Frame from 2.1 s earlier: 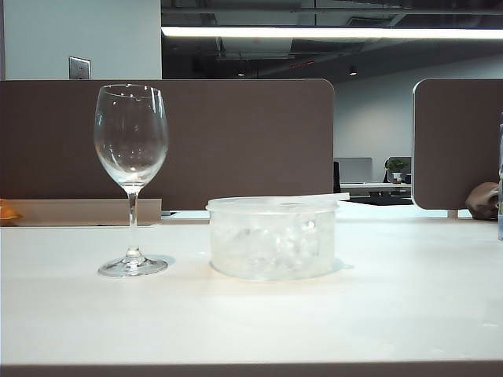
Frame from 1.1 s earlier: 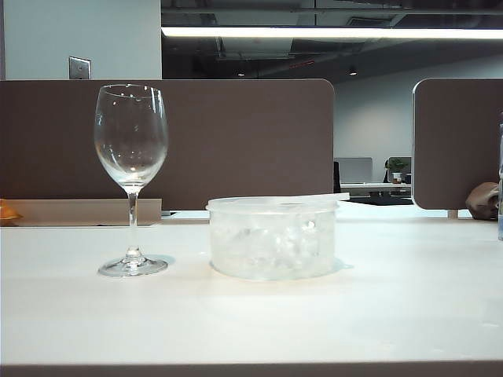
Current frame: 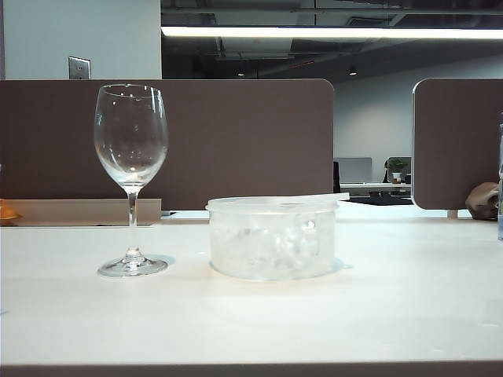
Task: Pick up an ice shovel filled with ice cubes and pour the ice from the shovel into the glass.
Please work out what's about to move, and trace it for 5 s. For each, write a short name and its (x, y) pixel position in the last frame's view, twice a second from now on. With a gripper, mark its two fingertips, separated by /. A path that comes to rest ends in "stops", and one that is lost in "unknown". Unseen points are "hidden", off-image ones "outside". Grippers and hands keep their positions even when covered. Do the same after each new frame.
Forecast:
robot's right gripper: outside outside outside outside outside outside outside (356, 106)/(358, 109) (343, 144)/(350, 161) (337, 177)/(345, 195) (340, 185)/(348, 203)

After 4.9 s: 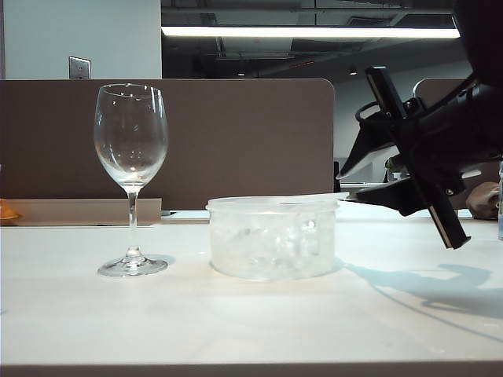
translucent plastic ice shovel: (275, 214) (274, 212) (269, 204) (270, 205) (274, 201) (274, 198) (274, 174) (273, 125) (262, 70) (229, 46) (193, 31)
clear ice cubes: (253, 222) (253, 221) (248, 214) (249, 215) (253, 214) (253, 210) (251, 184) (250, 133) (239, 77) (206, 53) (170, 38)
robot's right gripper: (339, 179)/(347, 196) (341, 183)/(348, 201) (324, 173)/(330, 189) (320, 181)/(326, 197) (324, 182)/(325, 185) (324, 179)/(325, 181) (326, 162)/(326, 164) (331, 112)/(331, 115) (319, 59)/(319, 62) (289, 37)/(289, 40) (254, 22)/(254, 25)

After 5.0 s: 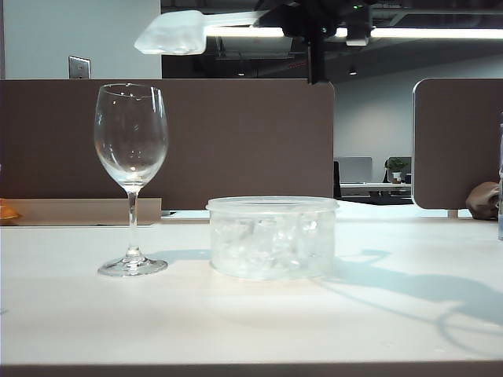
translucent plastic ice shovel: (193, 31) (193, 54) (194, 54) (187, 49) (181, 43) (196, 45) (230, 44) (280, 106) (307, 184) (291, 216) (288, 221)
clear ice cubes: (170, 38) (171, 67) (171, 68) (162, 66) (142, 120) (137, 135) (134, 153) (133, 163) stops
robot's right gripper: (254, 22)/(254, 25) (246, 34)/(247, 37) (244, 29)/(245, 32) (237, 20)/(238, 23) (234, 17)/(235, 20) (232, 18)/(234, 22) outside/(251, 1) (315, 63)/(317, 66) (333, 137)/(335, 139) (344, 128)/(361, 145) (405, 102)/(405, 102)

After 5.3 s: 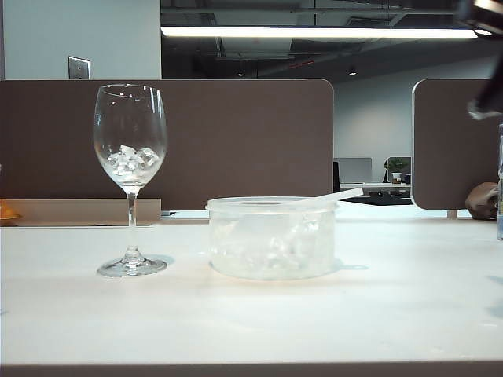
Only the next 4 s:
robot's right gripper: (473, 112)/(473, 113) outside outside outside outside outside stops

